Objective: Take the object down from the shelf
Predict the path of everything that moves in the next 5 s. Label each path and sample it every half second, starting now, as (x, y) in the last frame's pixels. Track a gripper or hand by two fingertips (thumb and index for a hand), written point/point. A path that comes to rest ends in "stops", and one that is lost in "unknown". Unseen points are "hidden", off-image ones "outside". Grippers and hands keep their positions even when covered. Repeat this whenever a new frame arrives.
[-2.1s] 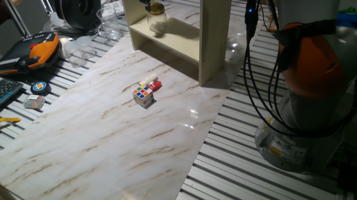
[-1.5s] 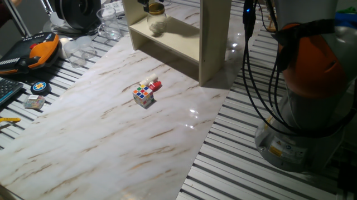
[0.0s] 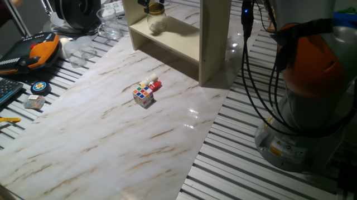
glass jar with gold lid: (157, 19) (157, 19) (157, 19) (157, 19) (156, 19) (152, 19) (148, 25) (146, 35) (143, 44) (143, 46) (140, 47)
gripper: (146, 12)/(160, 3) (146, 13)/(160, 4) (146, 14)/(160, 5) (148, 14)/(159, 7) (148, 13)/(159, 6) (143, 12)/(154, 5) (137, 20)/(150, 13) (134, 33)/(147, 26) (133, 43)/(146, 35) stops

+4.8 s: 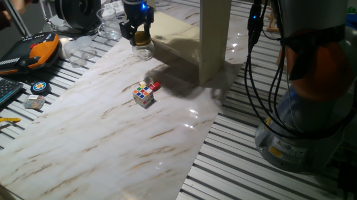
glass jar with gold lid: (143, 46) (137, 49) (131, 52) (124, 64) (123, 71) (123, 77) (123, 81) (123, 83) stops
operator's hand: (15, 6)/(18, 2) (19, 6)/(22, 2) (23, 7)/(26, 2) (26, 8)/(29, 3) (27, 11)/(29, 6) (28, 13)/(30, 9) (28, 15)/(31, 10) (28, 15)/(31, 10) (28, 15)/(31, 11) (28, 15)/(31, 11) (25, 10)/(27, 6)
gripper: (133, 43)/(146, 35) (133, 44)/(145, 35) (120, 48)/(133, 39) (112, 62)/(126, 53) (113, 68)/(127, 60) (112, 74)/(126, 65) (112, 77)/(126, 69) (112, 79)/(126, 71) stops

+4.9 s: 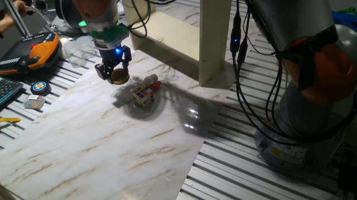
gripper: (111, 81)/(124, 71) (111, 80)/(124, 71) (111, 81)/(124, 72) (111, 82)/(125, 73) (111, 83)/(125, 74) (111, 83)/(125, 74) (108, 83)/(126, 71) (107, 76)/(125, 64) (108, 66)/(121, 57) (114, 54)/(120, 50) (121, 45)/(121, 45)

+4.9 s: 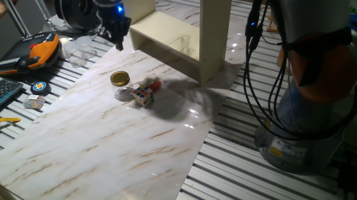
gripper: (120, 47)/(120, 47) (124, 44)/(124, 44) (124, 43)/(124, 43) (126, 43)/(126, 43) (134, 42)/(134, 42) (143, 40)/(143, 40) (142, 35)/(142, 35) stops

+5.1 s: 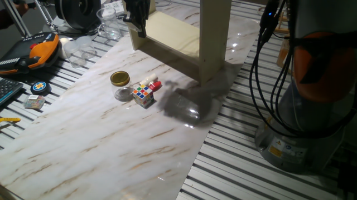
gripper: (143, 35)/(143, 35) (143, 36)/(143, 36) (143, 36)/(143, 36) (143, 36)/(143, 36) (142, 36)/(142, 36) (141, 41)/(141, 41) (140, 43)/(140, 43) (141, 43)/(141, 43) (141, 42)/(141, 42) stops

